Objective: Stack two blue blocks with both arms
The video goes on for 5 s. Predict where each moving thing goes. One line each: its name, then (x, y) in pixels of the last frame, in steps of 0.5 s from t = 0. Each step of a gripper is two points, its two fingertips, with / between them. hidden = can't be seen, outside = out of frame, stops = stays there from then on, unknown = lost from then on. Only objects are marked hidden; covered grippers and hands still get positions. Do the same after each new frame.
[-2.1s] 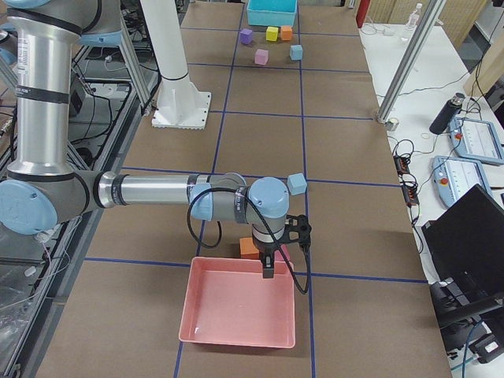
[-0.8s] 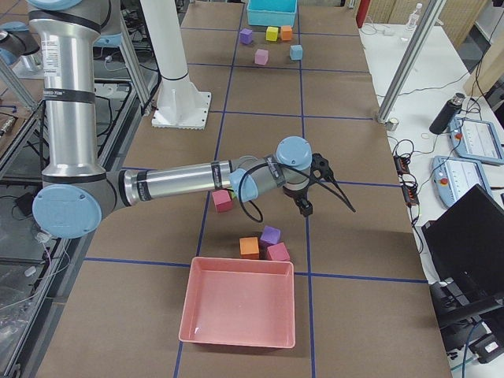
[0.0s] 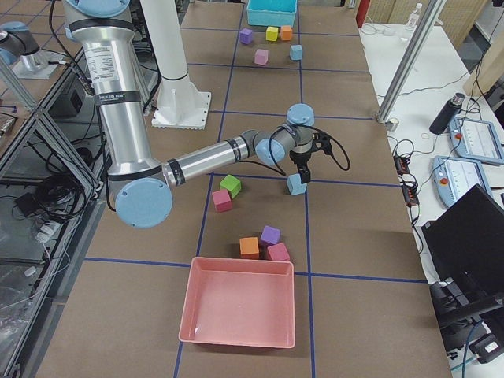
light blue block: (297, 183) (297, 184) (296, 184) (297, 181) (300, 172) (303, 164) (294, 145) (285, 125) (276, 105) (275, 108) (275, 109)
robot's right gripper: (297, 164)/(304, 182) (296, 168)/(303, 185) (298, 171)/(303, 188) (293, 177)/(299, 193) (293, 180)/(297, 191) (298, 162)/(302, 173) (293, 129)/(294, 138) (281, 105)/(280, 114) (275, 104)/(273, 112) (274, 108)/(273, 115) (274, 108)/(273, 116)

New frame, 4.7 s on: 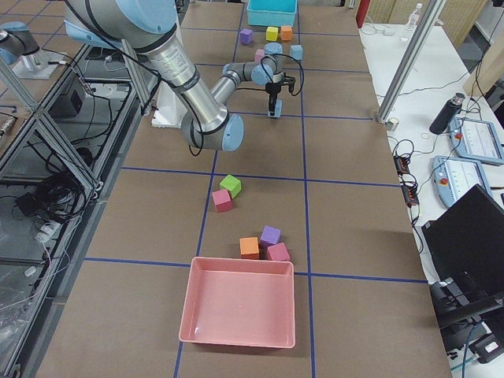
robot's left gripper: outside outside outside outside outside outside (303, 10)/(299, 16) (301, 30)/(300, 37) (299, 42)/(299, 50) (297, 45)/(298, 53) (294, 49)/(294, 58)
robot's right gripper: (274, 108)/(272, 116) (274, 107)/(273, 115) (279, 99)/(277, 110) (300, 99)/(299, 113) (319, 134)/(323, 151) (312, 190)/(323, 212) (277, 242)/(284, 270) (258, 258)/(261, 288) (255, 263)/(258, 293) stops

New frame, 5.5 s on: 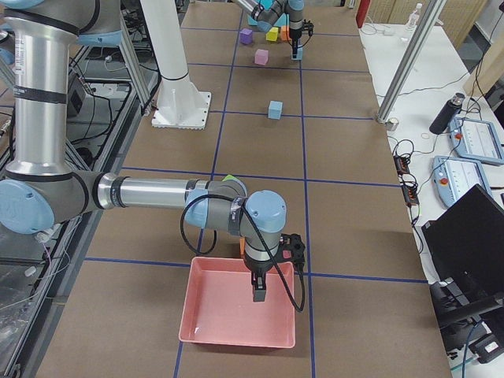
light blue block: (297, 52) (299, 50) (294, 59) (287, 75) (281, 87) (280, 92) (278, 97) (277, 99) stops
robot's left gripper: (294, 53)/(294, 59) (294, 52)/(294, 57) (294, 56)/(293, 61) (285, 77)/(284, 83) (277, 89)/(275, 95) (275, 95)/(272, 101) (274, 97)/(272, 104) (275, 99)/(273, 106) (274, 100)/(272, 107) (273, 100)/(271, 107) (274, 95)/(270, 107)

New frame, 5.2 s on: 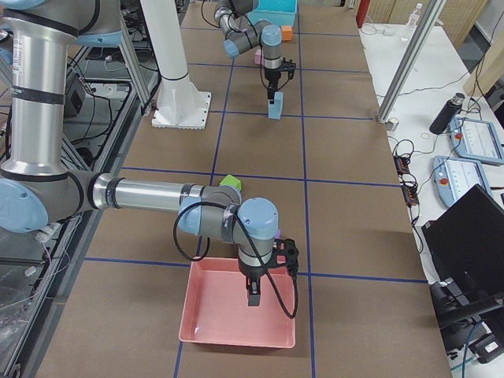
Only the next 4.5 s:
robot's left gripper: (275, 92)/(272, 103) (282, 67)/(279, 77) (298, 31)/(293, 40) outside/(295, 7) outside outside stops

